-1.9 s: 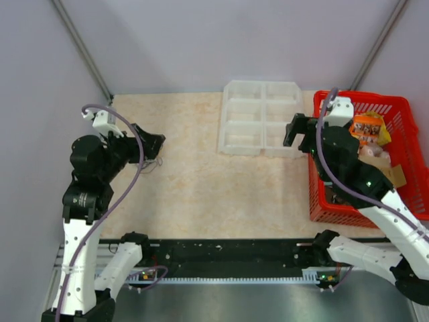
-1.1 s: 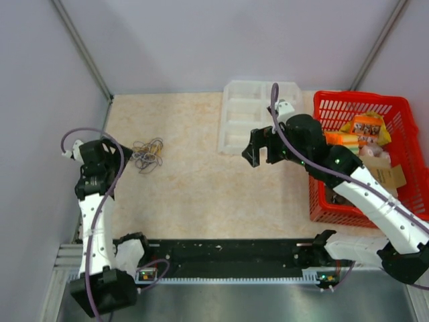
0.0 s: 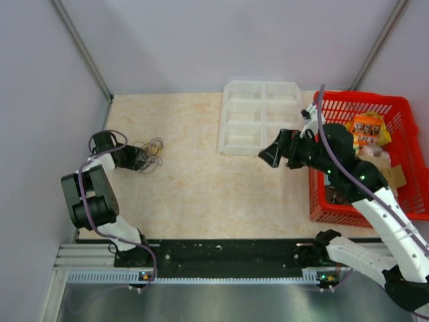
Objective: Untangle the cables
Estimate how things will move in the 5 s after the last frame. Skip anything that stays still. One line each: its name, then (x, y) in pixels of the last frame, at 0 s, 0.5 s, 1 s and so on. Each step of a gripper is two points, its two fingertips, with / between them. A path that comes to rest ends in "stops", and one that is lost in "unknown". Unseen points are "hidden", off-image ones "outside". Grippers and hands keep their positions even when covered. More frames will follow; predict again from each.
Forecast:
purple cable: (147, 156) (148, 156) (151, 161) (152, 163) (153, 164) (167, 176) (177, 182) (178, 181) (183, 182) (184, 182) (182, 169)
yellow cable: (150, 152) (149, 151) (150, 154) (152, 158) (153, 159) (165, 171) (174, 178) (175, 178) (178, 178) (180, 182) (181, 172)
white cable: (149, 155) (149, 155) (151, 159) (152, 161) (153, 162) (166, 174) (175, 181) (177, 181) (180, 181) (184, 178) (175, 161)
robot's left gripper: (145, 162)/(146, 152) (148, 161)/(148, 161) (151, 167)/(151, 167) (139, 165)/(148, 147) (142, 167)/(147, 158) (157, 174)/(157, 174) (169, 180)/(169, 180) (170, 179)/(170, 179) (170, 180)/(170, 178) (170, 183)/(174, 171) (174, 177)/(174, 177)
robot's right gripper: (260, 153)/(281, 152) (238, 170)/(258, 164) (223, 177)/(244, 168) (206, 168)/(226, 159) (187, 165)/(206, 156) (180, 170)/(193, 164) (183, 185)/(190, 180) (181, 181)/(185, 177) (182, 181)/(182, 181) (177, 162)/(177, 162) (168, 134)/(168, 134)

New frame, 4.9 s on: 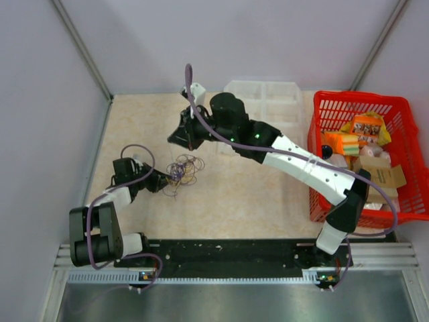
purple cable: (183, 172) (172, 151) (160, 166) (153, 182) (156, 170) (162, 141) (170, 155) (178, 170) (184, 181) (186, 186) (184, 190)
yellow cable: (184, 174) (164, 156) (157, 164) (158, 175) (159, 163) (160, 136) (168, 150) (176, 164) (184, 174) (186, 179) (184, 185)
white cable: (176, 163) (168, 150) (159, 165) (153, 178) (151, 166) (143, 130) (147, 125) (151, 120) (137, 114) (103, 101) (73, 76)
robot's left gripper: (174, 177)/(174, 177) (143, 159)/(143, 159) (124, 161)/(124, 161) (116, 155)/(116, 155) (139, 135)/(139, 135) (129, 87)/(129, 87) (143, 89)/(143, 89) (150, 96)/(150, 96) (125, 65)/(125, 65) (73, 49)/(73, 49) outside
robot's right gripper: (168, 139)/(168, 139) (202, 104)/(203, 104) (245, 103)/(245, 103) (257, 82)/(257, 82) (194, 156)/(194, 156) (178, 156)/(190, 146) (158, 124)/(171, 113) (174, 160)/(174, 160) (188, 165)/(188, 165) (192, 171)/(192, 171) (194, 176)/(194, 176)

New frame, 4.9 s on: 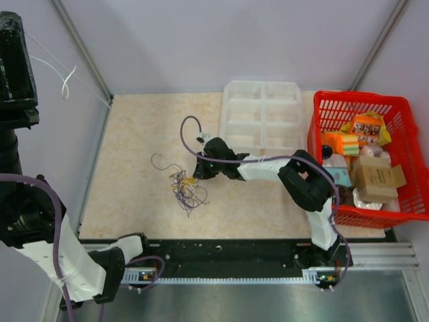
purple cable: (185, 188) (178, 199) (172, 199) (170, 198) (170, 198) (186, 191) (192, 177) (182, 163) (194, 164) (190, 146) (194, 163)
yellow cable: (185, 182) (177, 199) (170, 195) (169, 193) (169, 193) (185, 188) (189, 176) (179, 163) (192, 163) (186, 144) (184, 157)
white cable: (67, 77) (116, 64) (127, 68) (127, 70) (129, 71) (168, 115) (190, 140) (181, 131) (180, 124) (179, 113) (182, 114)
robot's left gripper: (2, 7)/(2, 7) (80, 8)/(80, 8) (113, 28)/(113, 28) (108, 25)/(108, 25) (111, 26)/(111, 26) (132, 123)/(143, 108) (148, 171)/(158, 160) (162, 180)/(170, 171) (172, 170)/(183, 161) (186, 169)/(199, 161) (184, 153)/(184, 153)
robot's right gripper: (194, 175)/(194, 175) (198, 167)/(211, 162) (171, 152)/(180, 135) (151, 151)/(159, 137) (144, 145)/(144, 145) (162, 142)/(162, 142) (161, 110)/(161, 110) (159, 106)/(159, 106) (156, 99)/(156, 99) (158, 95)/(158, 95) (165, 87)/(165, 87)

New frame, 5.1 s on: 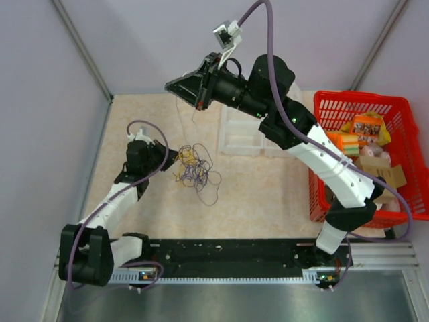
purple cable: (198, 172) (190, 169) (194, 172) (192, 170) (192, 166) (191, 166) (185, 166) (179, 166) stops
yellow cable: (186, 164) (179, 163) (187, 172) (190, 167) (190, 165) (185, 167) (178, 166) (171, 164) stops
white cable: (184, 115) (183, 116) (184, 125) (181, 124) (180, 121) (192, 117) (210, 114) (228, 111) (248, 104) (237, 108) hidden
robot's left gripper: (181, 154)/(181, 154) (159, 162)/(171, 153) (174, 158)/(185, 157) (178, 160)/(187, 158) (182, 162)/(184, 161) (171, 171)/(171, 171) (150, 160)/(162, 149) (149, 146)/(161, 141) (164, 149)/(176, 144) (163, 130)/(178, 127) (145, 109)/(161, 102)
robot's right gripper: (165, 85)/(165, 85) (166, 90)/(166, 90) (166, 97)/(166, 97) (162, 95)/(162, 95) (158, 92)/(159, 92) (200, 39)/(200, 39) (241, 39)/(241, 39) (229, 72)/(229, 72) (225, 56)/(226, 56) (224, 50)/(224, 50) (221, 61)/(221, 61)

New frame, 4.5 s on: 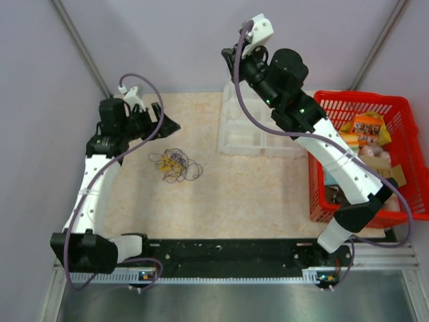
white cable: (236, 109) hidden hidden hidden hidden hidden hidden (248, 90) (248, 96) (249, 101) (248, 102)
robot's left gripper: (164, 130)/(179, 126) (144, 107)/(160, 101) (153, 110)/(166, 101) (150, 109)/(164, 102) (153, 138)/(167, 132) (161, 141)/(177, 138) (195, 93)/(211, 93) (235, 74)/(241, 81) (231, 85)/(239, 92) (240, 84)/(249, 94) (246, 84)/(255, 95)
robot's right gripper: (223, 50)/(223, 50) (222, 61)/(222, 61) (226, 37)/(226, 37) (237, 7)/(237, 7) (226, 22)/(226, 22) (228, 21)/(228, 21) (237, 36)/(237, 36) (228, 53)/(228, 53) (238, 59)/(238, 59) stops

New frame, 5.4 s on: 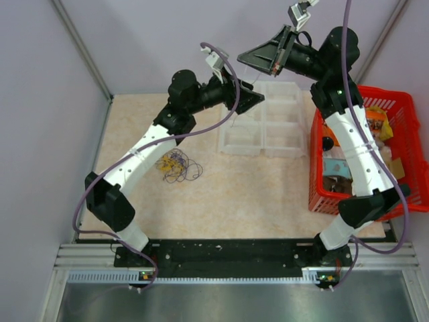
white cable: (244, 97) (246, 100) (241, 84) (230, 56) (225, 50) (233, 78) (232, 90) (230, 101) (229, 111) (225, 111) (220, 116)
robot's left gripper: (253, 86)/(263, 96) (246, 83)/(259, 93) (259, 79)/(259, 79) (234, 46)/(234, 46) (238, 39)/(238, 39) (242, 70)/(242, 70) (241, 57)/(241, 57) (242, 66)/(242, 66) (238, 86)/(238, 86) (235, 90)/(235, 90) (237, 90)/(237, 90)
robot's right gripper: (238, 57)/(238, 57) (238, 54)/(238, 54) (242, 50)/(242, 54) (273, 91)/(289, 101) (281, 117)/(300, 127) (279, 121)/(297, 131) (254, 98)/(274, 100) (238, 100)/(251, 94) (221, 106)/(231, 99) (221, 108)/(228, 103) (220, 110)/(225, 106)

